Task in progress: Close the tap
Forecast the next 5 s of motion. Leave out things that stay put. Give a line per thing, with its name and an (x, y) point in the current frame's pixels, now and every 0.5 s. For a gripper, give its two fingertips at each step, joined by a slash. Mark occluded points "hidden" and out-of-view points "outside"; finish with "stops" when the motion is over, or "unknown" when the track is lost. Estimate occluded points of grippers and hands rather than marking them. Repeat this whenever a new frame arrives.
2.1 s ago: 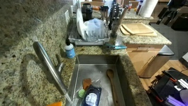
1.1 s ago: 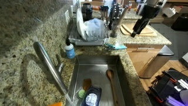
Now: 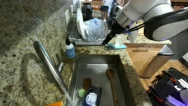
gripper: (108, 37)/(103, 44) (99, 57)/(95, 67) (84, 63)/(80, 73) (79, 60)/(75, 69) (71, 58)/(65, 69) (73, 49)/(67, 58) (70, 55)/(63, 63) (69, 50)/(63, 58) (69, 48)/(63, 56) (62, 44)/(56, 53) (61, 39)/(56, 48)

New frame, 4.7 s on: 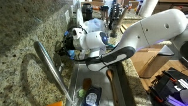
blue soap pump bottle: (70, 51) (70, 49) (74, 53) (88, 72) (95, 77) stops
gripper: (62, 42)/(57, 52) (61, 37)/(56, 47) (72, 42)/(67, 51) (68, 43)/(63, 52) (63, 44)/(55, 51) (64, 45)/(56, 51) (66, 38)/(59, 45) (70, 47)/(63, 54) (67, 52)/(59, 58) (67, 53)/(58, 56) (66, 55)/(57, 56)

